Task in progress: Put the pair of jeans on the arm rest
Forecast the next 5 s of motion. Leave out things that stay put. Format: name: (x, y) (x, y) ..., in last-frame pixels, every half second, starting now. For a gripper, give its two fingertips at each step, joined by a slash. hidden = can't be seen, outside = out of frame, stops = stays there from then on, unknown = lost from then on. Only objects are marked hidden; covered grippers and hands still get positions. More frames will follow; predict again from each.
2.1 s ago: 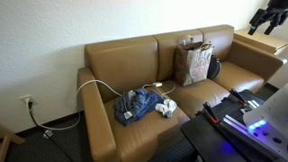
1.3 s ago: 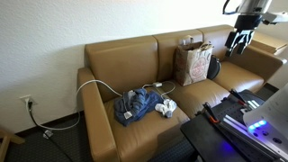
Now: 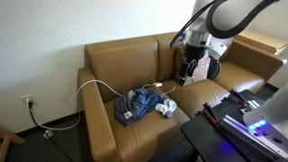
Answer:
gripper: (189, 75)/(182, 82) (175, 82)/(168, 89) (180, 94)/(170, 99) (166, 102)/(154, 104) (165, 102)/(153, 104) (152, 103)/(140, 106) (145, 104)/(133, 107) (141, 104)/(129, 105) (140, 110)/(128, 113) (137, 111)/(131, 114) (133, 110)/(130, 111)

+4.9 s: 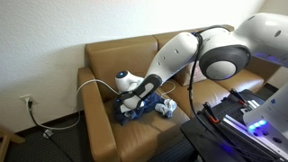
blue jeans: (135, 105) (129, 99) (124, 88) (122, 74) (122, 64) (131, 54) (145, 53) (159, 61) (168, 63) (175, 61) (182, 62)
gripper: (134, 111)/(131, 112) (118, 88)/(115, 88) (107, 56)/(103, 54) (113, 29)/(110, 25) (116, 22)/(113, 19) outside outside (178, 1)/outside outside outside outside

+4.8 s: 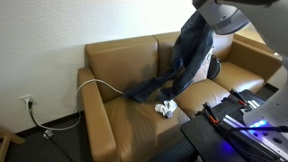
blue jeans: (182, 63) (183, 60) (176, 59) (169, 62) (174, 64) (186, 66) (202, 59) (220, 50) (227, 44) (210, 46) (185, 53)
gripper: outside outside outside (179, 4)/(182, 2) (188, 5)/(191, 4) (205, 13)/(208, 14) (232, 8)/(235, 10) outside outside outside outside

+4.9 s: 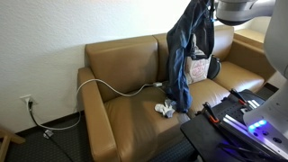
blue jeans: (187, 51) (178, 57) (169, 66) (162, 78) (156, 83) (154, 90) (154, 110) (152, 124) (152, 113) (152, 112) (151, 109)
gripper: outside outside/(187, 0) (166, 17)/(168, 19) (156, 32)/(158, 34) (138, 40)/(139, 42) (139, 48)/(140, 49) (131, 96)/(132, 96) (128, 115)/(129, 112) (126, 78)/(127, 76) (129, 86)/(130, 84) (124, 77)/(126, 74)

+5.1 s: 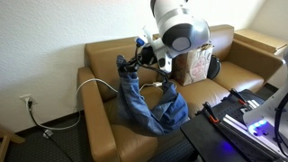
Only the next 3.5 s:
blue jeans: (150, 105) (144, 98) (140, 97) (142, 116) (147, 128) (143, 115) (140, 108) (140, 108)
white and grey socks: hidden hidden (165, 124) (167, 125) hidden hidden (172, 135) (172, 137)
gripper: (123, 71)/(125, 69) (115, 41)/(116, 38) (117, 53)/(119, 50) (112, 116)/(111, 110) (123, 117)/(122, 113) (114, 82)/(114, 79) (101, 62)/(102, 55) (107, 66)/(110, 57)

